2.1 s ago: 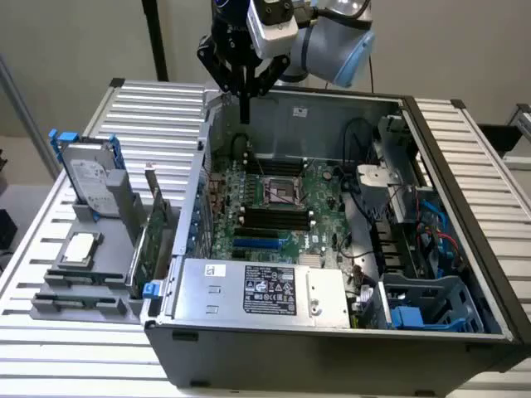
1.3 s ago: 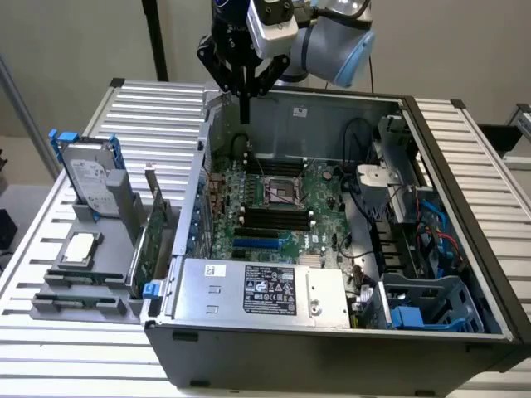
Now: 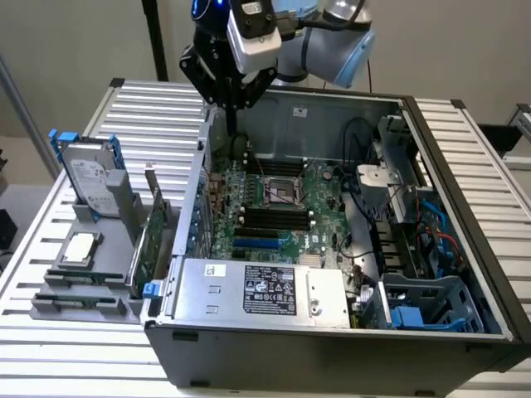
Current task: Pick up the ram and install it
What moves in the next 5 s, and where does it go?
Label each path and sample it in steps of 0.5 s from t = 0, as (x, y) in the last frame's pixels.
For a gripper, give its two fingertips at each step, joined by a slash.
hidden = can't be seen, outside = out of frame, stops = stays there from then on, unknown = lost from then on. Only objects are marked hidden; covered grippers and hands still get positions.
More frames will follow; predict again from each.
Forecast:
gripper: (248, 131)/(248, 131) (237, 139)/(237, 139) (225, 146)/(225, 146) (210, 153)/(210, 153) (194, 160)/(194, 160) (177, 167)/(177, 167) (160, 175)/(160, 175) (144, 182)/(144, 182) (126, 190)/(126, 190) (109, 197)/(109, 197) (91, 205)/(91, 205)

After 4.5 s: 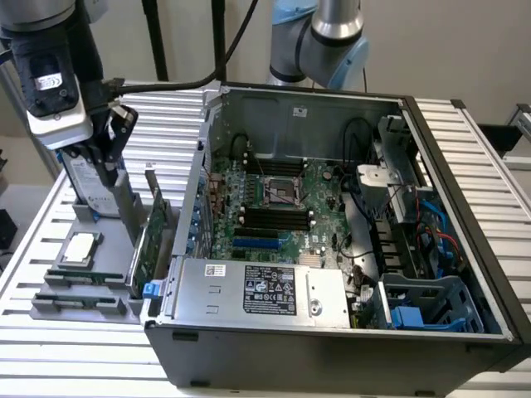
gripper: (109, 197)/(109, 197) (91, 205)/(91, 205) (73, 212)/(73, 212) (54, 220)/(54, 220) (35, 228)/(35, 228) (25, 235)/(25, 235) (25, 241)/(25, 241) stops

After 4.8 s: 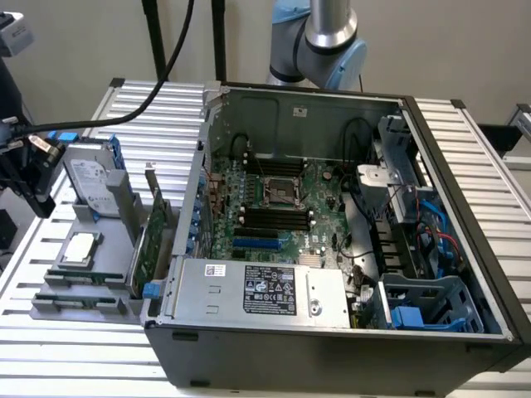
gripper: (24, 242)/(24, 242) (24, 242)/(24, 242) (22, 243)/(22, 243) (20, 245)/(20, 245) (18, 247)/(18, 247) (16, 249)/(16, 249) (14, 251)/(14, 251) (13, 253)/(13, 253) (13, 255)/(13, 255) (15, 257)/(15, 257) (16, 259)/(16, 259)

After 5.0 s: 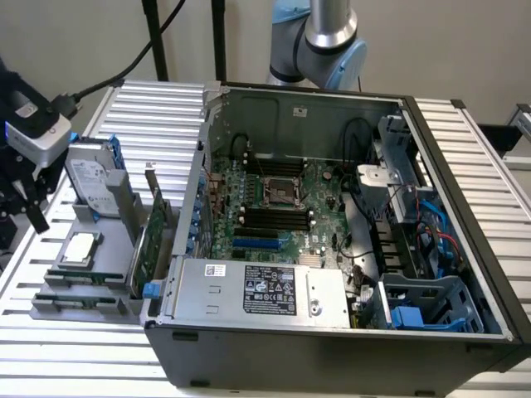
gripper: (16, 259)/(16, 259) (18, 261)/(18, 261) (20, 262)/(20, 262) (21, 263)/(21, 263) (23, 263)/(23, 263) (25, 264)/(25, 264) (26, 264)/(26, 264) (29, 264)/(29, 264) (31, 266)/(31, 266) (32, 270)/(32, 270) (34, 238)/(25, 308)

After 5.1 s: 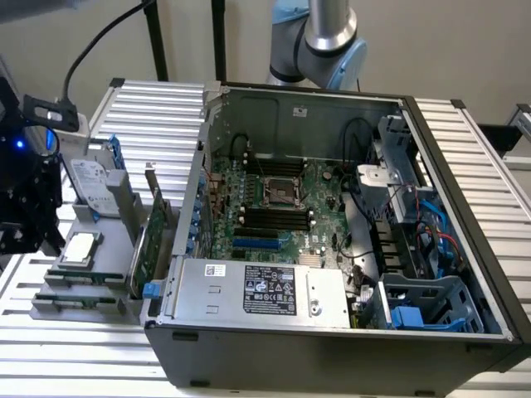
gripper: (35, 239)/(26, 309) (38, 243)/(31, 313) (41, 248)/(35, 318) (44, 253)/(38, 322) (47, 257)/(42, 325) (50, 262)/(45, 329) (52, 267)/(48, 334) (55, 271)/(52, 338) (58, 275)/(55, 341) (61, 278)/(58, 343) (63, 281)/(61, 346)

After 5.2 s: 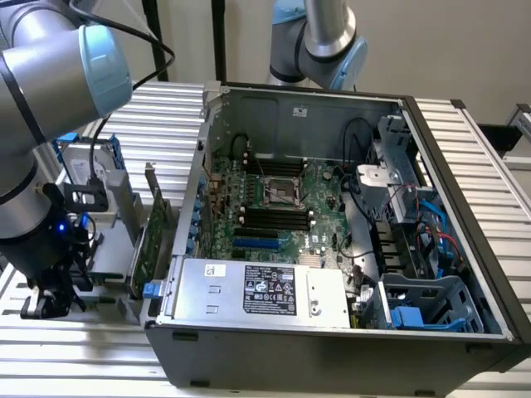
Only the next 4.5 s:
gripper: (64, 283)/(62, 347) (65, 286)/(62, 349) (65, 285)/(62, 348) (64, 284)/(62, 347) (63, 284)/(60, 347) (62, 285)/(59, 348) (63, 318)/(63, 318) stops

